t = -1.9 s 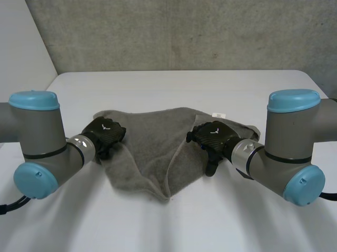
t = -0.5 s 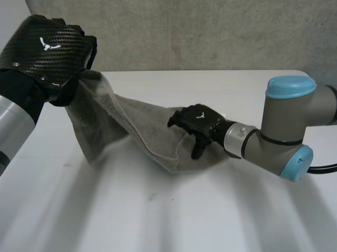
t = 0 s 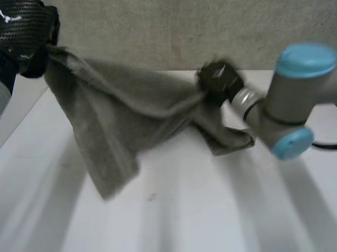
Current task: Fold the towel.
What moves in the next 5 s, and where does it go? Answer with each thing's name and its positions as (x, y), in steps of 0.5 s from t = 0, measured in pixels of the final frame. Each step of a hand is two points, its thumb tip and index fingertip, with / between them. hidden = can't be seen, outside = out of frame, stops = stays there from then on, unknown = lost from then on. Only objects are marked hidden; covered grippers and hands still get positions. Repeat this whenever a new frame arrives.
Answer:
gray towel: (134, 114) (187, 111) (183, 125) (179, 139) (176, 147) (187, 130) (177, 111) (182, 129) (178, 52) (173, 103) (177, 140)
left robot hand: (42, 63)/(51, 49) (75, 88)/(79, 80) (79, 108)/(83, 101) (82, 128)/(87, 121) (84, 141)/(89, 134) (80, 134)/(84, 126) (27, 66)/(35, 53) (61, 78)/(65, 68) (45, 24)/(50, 17) (66, 116)/(70, 109) (49, 154)/(55, 146)
right robot hand: (212, 102)/(202, 90) (243, 114)/(234, 98) (240, 123)/(228, 104) (237, 132)/(222, 109) (232, 139)/(216, 116) (249, 90)/(241, 74) (320, 44)/(312, 31) (297, 77)/(289, 64) (305, 36)/(298, 19) (278, 121)/(267, 106) (307, 156)/(295, 142)

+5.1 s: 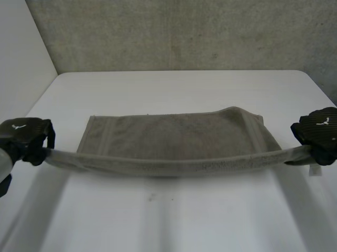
gray towel: (178, 144) (180, 139) (180, 135) (180, 132) (180, 132) (200, 134) (228, 138) (191, 140) stops
left robot hand: (43, 157)/(50, 149) (83, 121)/(86, 112) (86, 124)/(92, 93) (89, 129)/(95, 80) (90, 142)/(92, 93) (91, 146)/(92, 96) (90, 146)/(91, 96) (93, 146)/(95, 96) (118, 147)/(125, 97) (168, 151)/(180, 106) (151, 140)/(151, 97)
right robot hand: (316, 159)/(304, 144) (274, 121)/(265, 108) (273, 127)/(264, 98) (273, 135)/(264, 95) (276, 147)/(271, 120) (280, 143)/(276, 133) outside (168, 145)/(153, 125) (208, 143)/(192, 102) (239, 167)/(228, 136) (242, 162)/(229, 140)

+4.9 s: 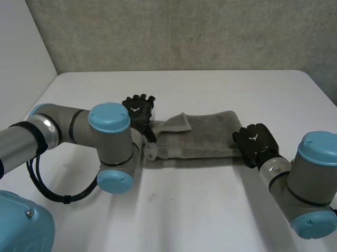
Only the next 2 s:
gray towel: (191, 141) (184, 141) (178, 141) (172, 142) (173, 141)
left robot hand: (153, 141)/(154, 98) (141, 139)/(143, 93) (129, 136)/(131, 88) (116, 134)/(120, 83) (151, 154)/(153, 110)
right robot hand: (247, 163)/(236, 142) (219, 156)/(203, 129) (190, 149)/(170, 116) (161, 142)/(137, 103) (186, 155)/(176, 118)

